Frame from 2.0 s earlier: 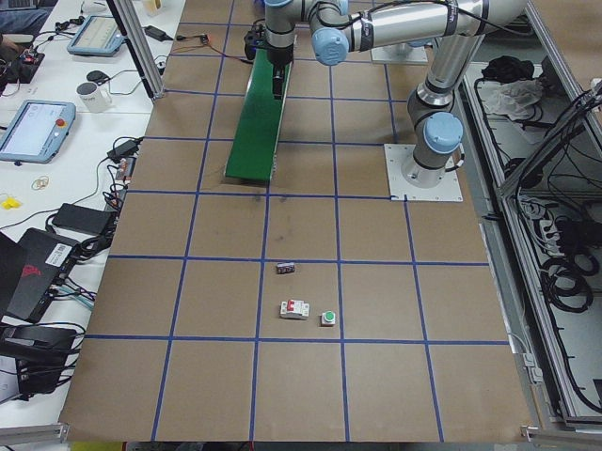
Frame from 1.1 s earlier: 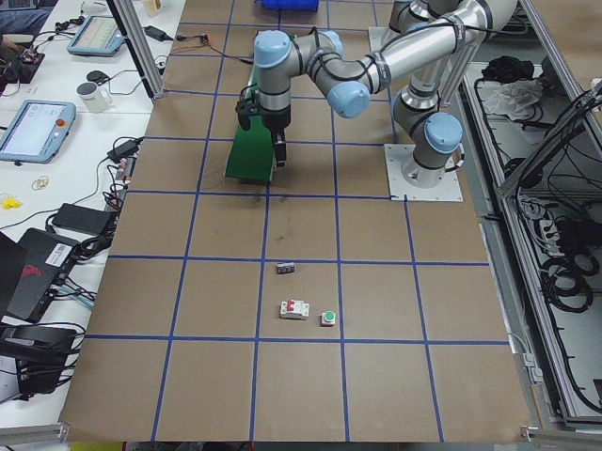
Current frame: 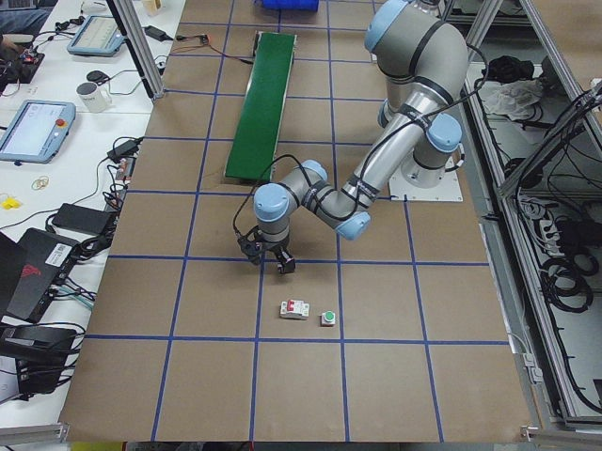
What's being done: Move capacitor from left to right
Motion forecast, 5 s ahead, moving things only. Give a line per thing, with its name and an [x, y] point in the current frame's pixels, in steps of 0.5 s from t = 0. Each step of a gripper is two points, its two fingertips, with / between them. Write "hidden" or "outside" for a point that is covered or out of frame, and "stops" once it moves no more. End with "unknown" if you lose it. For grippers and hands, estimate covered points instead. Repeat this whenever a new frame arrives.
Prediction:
small dark cylindrical capacitor: [286, 268] [286, 267] [286, 266] [270, 221] [255, 179] [249, 166] [248, 160] [247, 154] [247, 147] [249, 139] [251, 131]
left gripper: [286, 272]/[286, 264] [286, 271]/[286, 264] [287, 269]/[286, 263] [271, 224]/[270, 219] [255, 182]/[255, 177] [249, 169]/[250, 163] [248, 155]/[249, 149] [246, 141]/[247, 134] [249, 131]/[250, 125] [257, 128]/[258, 122] [265, 124]/[266, 119]

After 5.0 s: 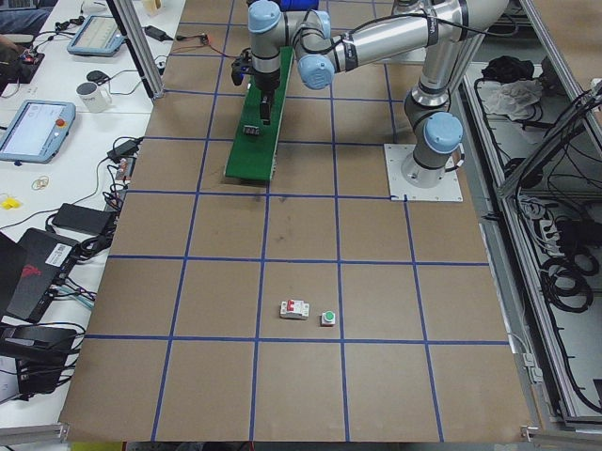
small dark cylindrical capacitor: [251, 131] [253, 122] [255, 114] [257, 107] [259, 100] hidden hidden hidden hidden hidden hidden

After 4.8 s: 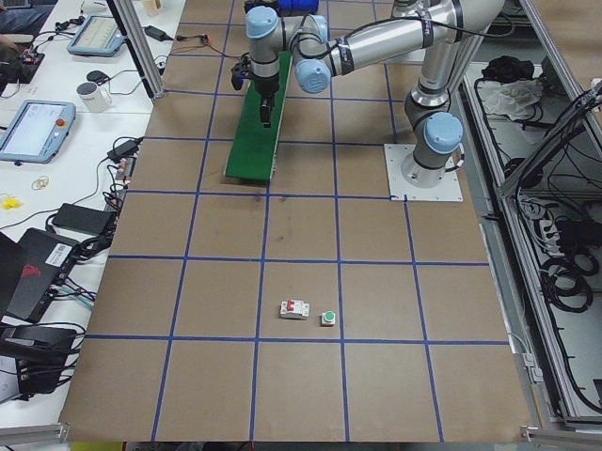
right gripper: [275, 46]/[275, 41] [275, 48]/[275, 43] [275, 45]/[275, 42] [280, 27]/[280, 23] [284, 9]/[284, 6] outside outside outside outside outside outside

